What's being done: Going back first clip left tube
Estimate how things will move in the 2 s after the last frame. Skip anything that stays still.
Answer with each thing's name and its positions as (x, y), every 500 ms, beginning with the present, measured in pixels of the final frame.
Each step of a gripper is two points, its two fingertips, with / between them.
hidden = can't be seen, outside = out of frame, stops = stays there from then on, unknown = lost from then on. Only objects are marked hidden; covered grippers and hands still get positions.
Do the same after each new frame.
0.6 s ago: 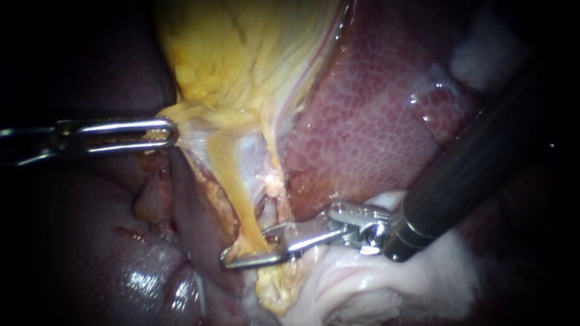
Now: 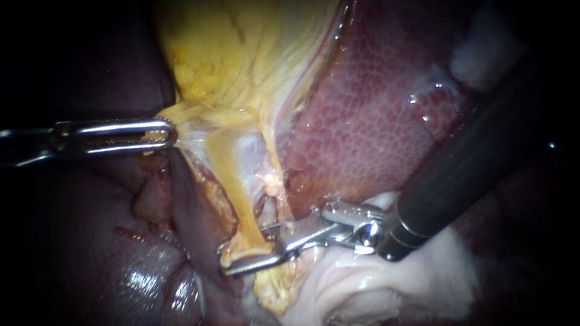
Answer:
yellow gallbladder with ducts: (251, 86) (251, 86) (251, 86) (256, 88) (273, 91)
left gripper: (175, 132)/(173, 136) (177, 135)/(175, 139) (177, 137)/(175, 141) (192, 143)/(190, 147) (241, 158)/(239, 162)
right gripper: (225, 272)/(218, 249) (232, 264)/(218, 221) (295, 243)/(279, 194) (352, 211)/(338, 160) (364, 213)/(350, 161)

